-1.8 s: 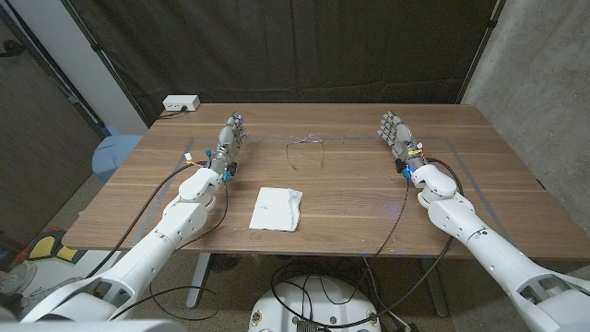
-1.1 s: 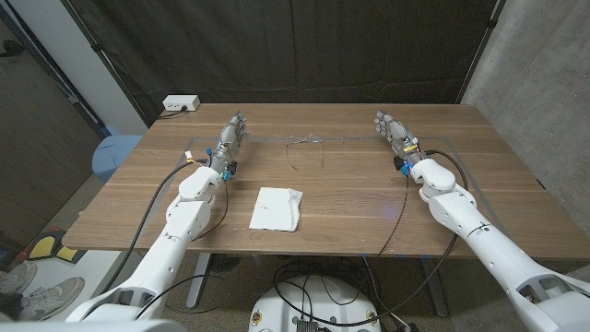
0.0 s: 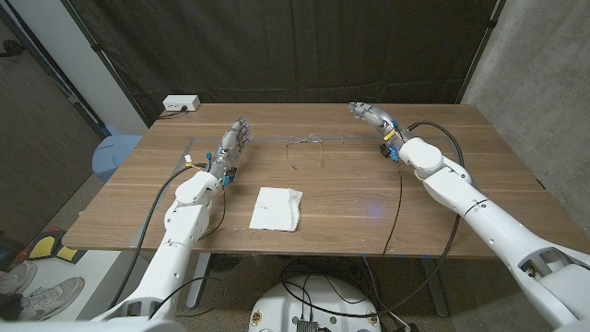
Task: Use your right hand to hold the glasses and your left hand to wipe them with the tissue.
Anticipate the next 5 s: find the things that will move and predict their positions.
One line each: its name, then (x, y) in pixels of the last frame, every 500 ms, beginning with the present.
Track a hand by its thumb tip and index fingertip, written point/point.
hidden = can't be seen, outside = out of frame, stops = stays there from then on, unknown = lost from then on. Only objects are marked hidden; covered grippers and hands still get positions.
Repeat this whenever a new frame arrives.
left robot hand: (242, 117)/(247, 125) (246, 123)/(249, 128) (245, 128)/(250, 131) (244, 132)/(250, 134) (246, 136)/(252, 136) (244, 137)/(251, 139) (241, 137)/(249, 141) (238, 136)/(248, 141) (237, 134)/(248, 140) stops
right robot hand: (356, 112)/(349, 104) (339, 112)/(332, 105) (325, 115)/(321, 107) (313, 120)/(312, 111) (304, 124)/(305, 113) (301, 126)/(301, 115) (298, 128)/(297, 117) (296, 131)/(295, 120) (297, 134)/(297, 125) (300, 138)/(300, 130) (303, 141)/(303, 135)

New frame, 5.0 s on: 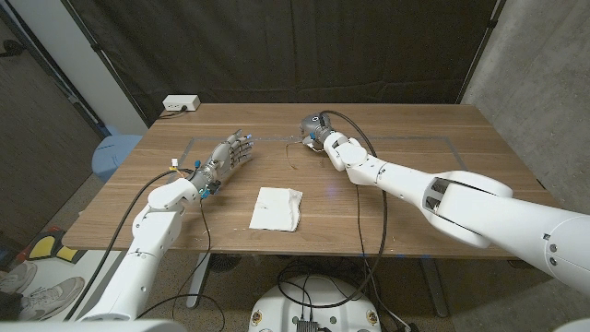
clear-framed glasses: (305, 148) (306, 147) (306, 146) (311, 147) (313, 143) (314, 136) (317, 131) (321, 127) stops
left robot hand: (240, 130)/(250, 136) (238, 129)/(249, 135) (237, 128)/(248, 134) (238, 127)/(249, 134) (243, 127)/(254, 134) (253, 133)/(262, 136) (261, 151)/(268, 143) (269, 169)/(274, 150) (268, 183)/(278, 156) (268, 195)/(284, 165) (267, 203)/(289, 174)
right robot hand: (303, 141)/(303, 135) (305, 141)/(305, 135) (306, 140)/(306, 135) (307, 141)/(306, 135) (309, 137)/(307, 132) (312, 128)/(309, 123) (317, 122)/(315, 117) (322, 115)/(320, 111) (324, 114)/(322, 109) (327, 113)/(325, 108) (329, 112)/(327, 107)

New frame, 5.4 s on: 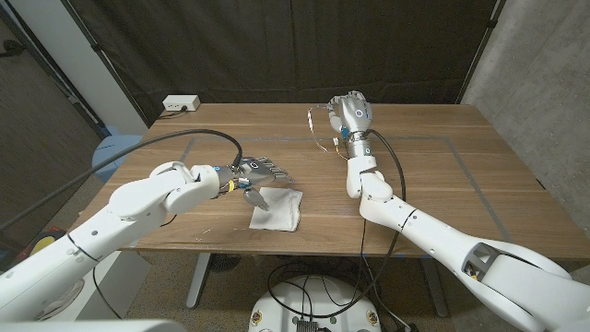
clear-framed glasses: (324, 124) (325, 124) (325, 124) (324, 124) (324, 124) (323, 124) (322, 124) (319, 125) (315, 130) (312, 136) (306, 139)
white tissue: (277, 208) (277, 208) (275, 210) (273, 209) (272, 207) (270, 196) (266, 173) (265, 153) (269, 143) (273, 133) (277, 127)
left robot hand: (267, 208)/(293, 182) (267, 214)/(295, 191) (267, 218)/(294, 197) (269, 215)/(290, 199) (271, 207)/(284, 198) (271, 193)/(280, 188) (270, 170)/(276, 163) (265, 148)/(270, 140) (264, 139)/(270, 128) (262, 130)/(270, 116) (266, 124)/(274, 111)
right robot hand: (330, 111)/(328, 106) (330, 111)/(328, 106) (329, 111)/(328, 106) (329, 111)/(327, 106) (329, 111)/(327, 107) (329, 111)/(327, 106) (327, 110)/(325, 105) (324, 111)/(322, 106) (320, 116)/(317, 111) (315, 122)/(311, 116) (308, 126)/(303, 119)

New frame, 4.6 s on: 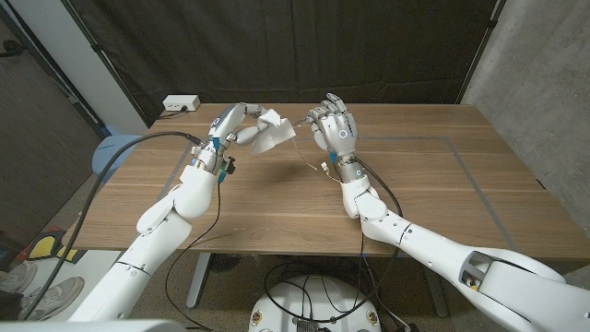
white tissue: (273, 132) (277, 125) (278, 125) (280, 129) (282, 134) (284, 136) (283, 132) (286, 130) (289, 135) (279, 136) (267, 138)
left robot hand: (262, 128)/(269, 114) (266, 123)/(275, 110) (273, 124)/(281, 110) (276, 127)/(282, 114) (278, 129)/(284, 119) (280, 131)/(285, 121) (280, 126)/(286, 115) (283, 124)/(289, 114) (285, 128)/(291, 119) (277, 129)/(283, 121) (267, 130)/(272, 125)
right robot hand: (313, 123)/(309, 117) (306, 126)/(301, 120) (300, 127)/(295, 119) (303, 125)/(298, 116) (306, 122)/(302, 114) (308, 120)/(304, 112) (306, 120)/(301, 113) (306, 120)/(301, 112) (308, 119)/(302, 112) (313, 117)/(308, 110) (317, 118)/(312, 112)

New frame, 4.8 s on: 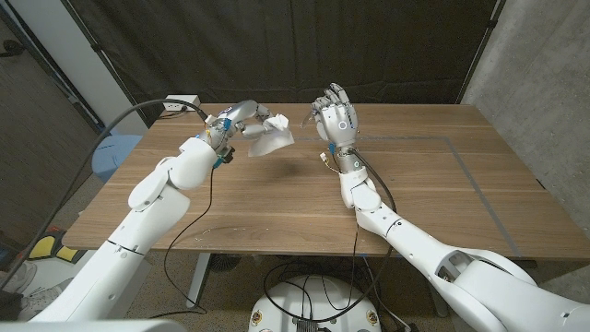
clear-framed glasses: (319, 128) (321, 134) (323, 140) (326, 152) (328, 162) (332, 170) (335, 174) (333, 175) (328, 174) stops
white tissue: (272, 136) (259, 142) (245, 147) (241, 156) (241, 166) (243, 173) (249, 181) stops
left robot hand: (271, 128)/(277, 123) (261, 134)/(265, 128) (251, 139)/(254, 134) (248, 150)/(251, 145) (247, 162)/(251, 156) (247, 169)/(252, 163) (251, 179)/(261, 158) (257, 178)/(265, 151) (260, 171)/(268, 144) (262, 167)/(267, 139) (260, 162)/(263, 132)
right robot hand: (317, 115)/(313, 109) (316, 122)/(312, 116) (315, 128)/(312, 123) (315, 140)/(312, 135) (317, 152)/(314, 147) (321, 160)/(317, 155) (324, 164)/(320, 159) (323, 166)/(320, 159) (322, 165)/(318, 156) (320, 164)/(316, 153) (318, 160)/(314, 146)

